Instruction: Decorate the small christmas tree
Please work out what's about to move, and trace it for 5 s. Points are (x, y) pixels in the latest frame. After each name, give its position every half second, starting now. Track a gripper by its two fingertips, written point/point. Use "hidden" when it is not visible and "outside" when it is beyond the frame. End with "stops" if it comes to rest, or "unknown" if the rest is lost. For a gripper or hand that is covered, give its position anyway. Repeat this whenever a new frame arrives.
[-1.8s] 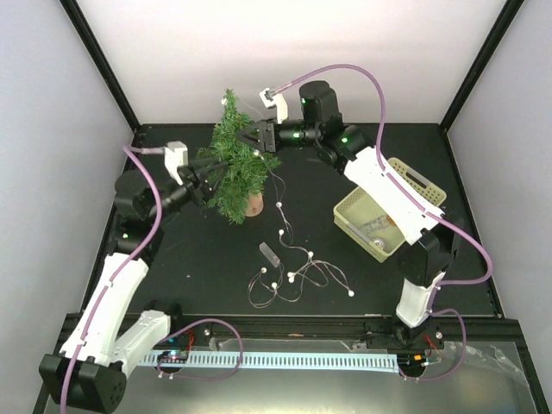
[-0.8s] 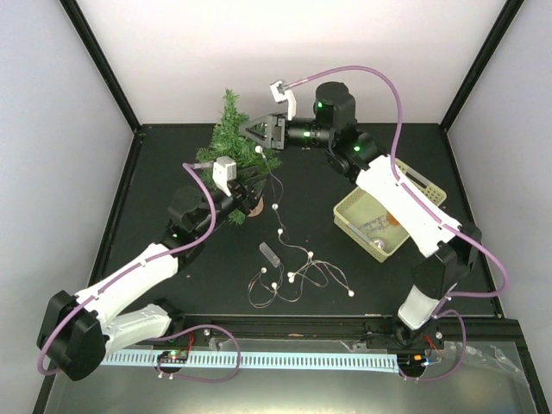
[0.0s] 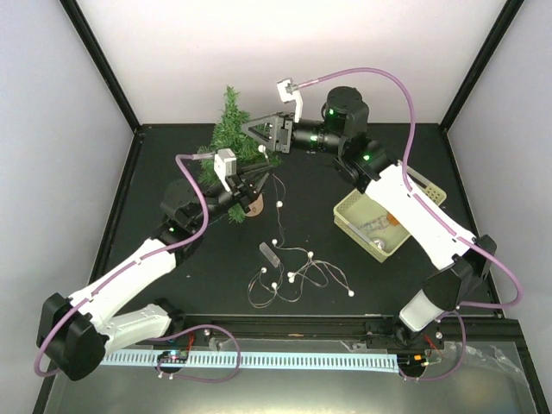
string of white ball lights: (283, 252) (280, 254) (279, 254) (279, 254) (279, 254) (279, 254) (277, 249) (272, 244) stops
robot's left gripper: (269, 164)/(271, 167) (248, 166)/(248, 166) (238, 149)/(238, 149) (236, 151)/(236, 151) (235, 149)/(235, 149) (235, 149)/(235, 149) (226, 150)/(226, 150) (205, 124)/(205, 124) (205, 109)/(205, 109) (207, 109)/(207, 109) (211, 109)/(211, 109)
robot's right gripper: (243, 127)/(246, 125) (251, 141)/(256, 136) (260, 168)/(263, 159) (266, 184)/(270, 174) (266, 186)/(269, 178) (260, 179)/(260, 179) (270, 165)/(270, 165) (261, 107)/(261, 107) (245, 84)/(245, 84) (249, 93)/(249, 93) (243, 90)/(243, 90)

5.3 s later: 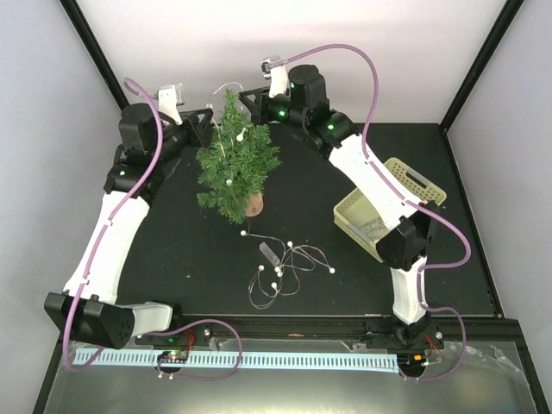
string of white ball lights: (270, 247) (271, 249) (271, 249) (271, 249) (271, 249) (271, 249) (271, 248) (281, 239) (287, 230) (291, 224) (292, 224)
robot's left gripper: (208, 111)/(208, 111) (213, 118)/(213, 118) (215, 128)/(215, 128) (216, 129)/(216, 129) (215, 129)/(215, 129) (215, 130)/(215, 130) (215, 131)/(215, 131) (210, 131)/(214, 131) (213, 130)/(222, 139) (234, 127)/(243, 142) (271, 122)/(279, 143)
robot's right gripper: (242, 95)/(242, 95) (244, 107)/(244, 107) (245, 121)/(258, 115) (267, 194)/(275, 181) (243, 234)/(249, 221) (239, 229)/(245, 219) (256, 226)/(256, 226) (292, 188)/(292, 188) (317, 148)/(317, 148) (333, 127)/(333, 127) (324, 116)/(324, 116)

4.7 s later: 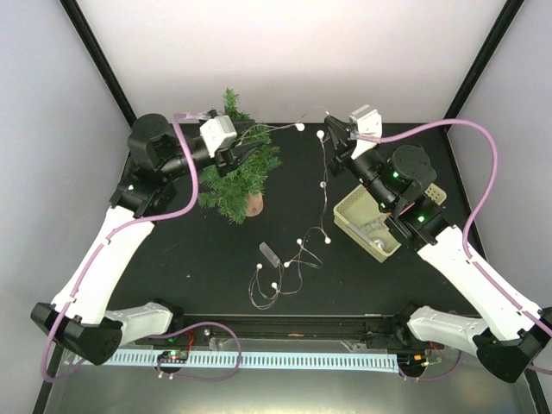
string of white ball lights: (292, 223) (292, 225) (292, 223) (291, 219) (286, 222) (283, 225) (283, 223) (285, 212) (289, 194) (287, 188) (288, 187)
robot's left gripper: (253, 122)/(262, 141) (279, 121)/(287, 141) (280, 122)/(282, 127) (280, 108)/(280, 108) (280, 97)/(280, 97) (280, 94)/(280, 94) (280, 92)/(280, 92) (268, 80)/(271, 83) (256, 79)/(269, 92) (275, 95)/(285, 116) (286, 98)/(295, 118)
robot's right gripper: (328, 119)/(328, 119) (322, 117)/(322, 117) (320, 112)/(320, 112) (313, 104)/(313, 104) (299, 127)/(312, 117) (291, 192)/(304, 178) (287, 176)/(288, 175) (308, 117)/(308, 117) (306, 77)/(306, 77) (302, 62)/(302, 62) (297, 47)/(297, 47)

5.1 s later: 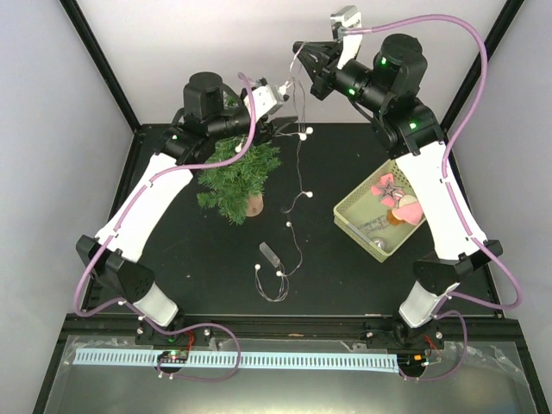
string of white ball lights: (288, 186) (288, 183) (289, 181) (287, 184) (280, 187) (275, 194) (273, 204) (271, 214) (267, 222) (268, 225) (269, 226)
robot's left gripper: (287, 98)/(295, 118) (297, 98)/(298, 101) (285, 87)/(285, 87) (265, 71)/(265, 71) (239, 56)/(239, 57) (218, 59)/(218, 59) (207, 79)/(207, 79) (200, 101)/(200, 101) (199, 122)/(199, 122) (199, 140)/(199, 140) (200, 154)/(203, 156)
robot's right gripper: (298, 46)/(298, 46) (298, 42)/(298, 42) (297, 50)/(297, 50) (296, 69)/(296, 69) (283, 79)/(283, 79) (271, 89)/(271, 89) (263, 96)/(263, 96) (250, 118)/(250, 118) (243, 145)/(243, 145) (248, 170)/(248, 170) (258, 169)/(258, 169)

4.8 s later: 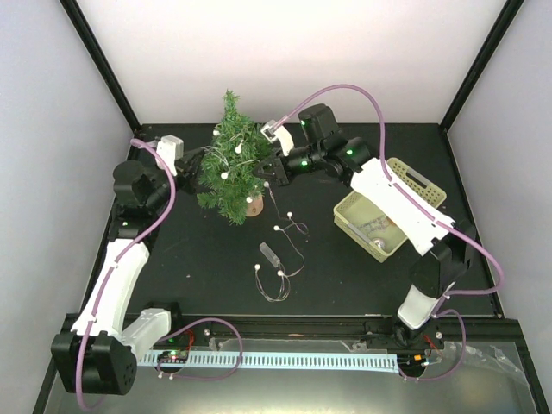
string of white ball lights: (268, 226) (272, 227) (271, 228) (272, 229) (272, 230) (273, 230) (275, 229) (277, 228) (285, 217) (293, 196) (290, 179)
robot's left gripper: (200, 151)/(201, 151) (197, 161)/(206, 167) (218, 170)/(227, 182) (243, 161)/(251, 176) (248, 163)/(253, 173) (251, 166)/(251, 166) (250, 163)/(250, 163) (250, 162)/(250, 162) (249, 160)/(249, 160) (248, 155)/(249, 155) (250, 150)/(253, 155)
robot's right gripper: (254, 172)/(254, 172) (264, 165)/(264, 165) (262, 169)/(262, 169) (260, 171)/(260, 171) (260, 171)/(260, 171) (275, 206)/(284, 191) (270, 227)/(278, 216) (278, 223)/(278, 223) (316, 150)/(316, 150) (325, 85)/(325, 85) (311, 65)/(311, 65)

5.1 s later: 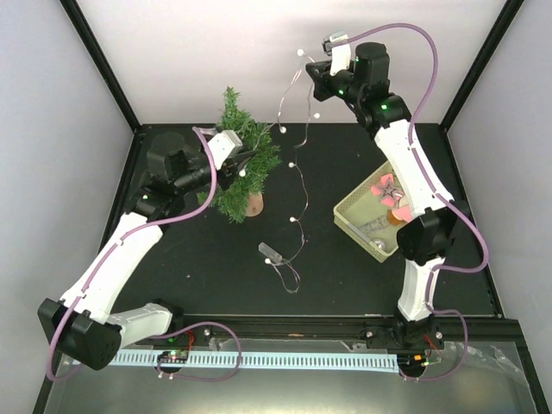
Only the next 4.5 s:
robot's left gripper: (249, 145)/(254, 152) (248, 99)/(260, 114) (261, 69)/(273, 83) (267, 69)/(276, 79) (273, 67)/(282, 79) (276, 67)/(287, 81) (282, 73)/(285, 76) (281, 70)/(281, 70) stops
robot's right gripper: (309, 67)/(309, 67) (304, 60)/(304, 60) (288, 61)/(288, 61) (283, 67)/(283, 67) (284, 65)/(284, 65) (284, 65)/(284, 65) (284, 71)/(284, 71) (287, 129)/(298, 120) (286, 188)/(296, 180) (285, 189)/(288, 187)

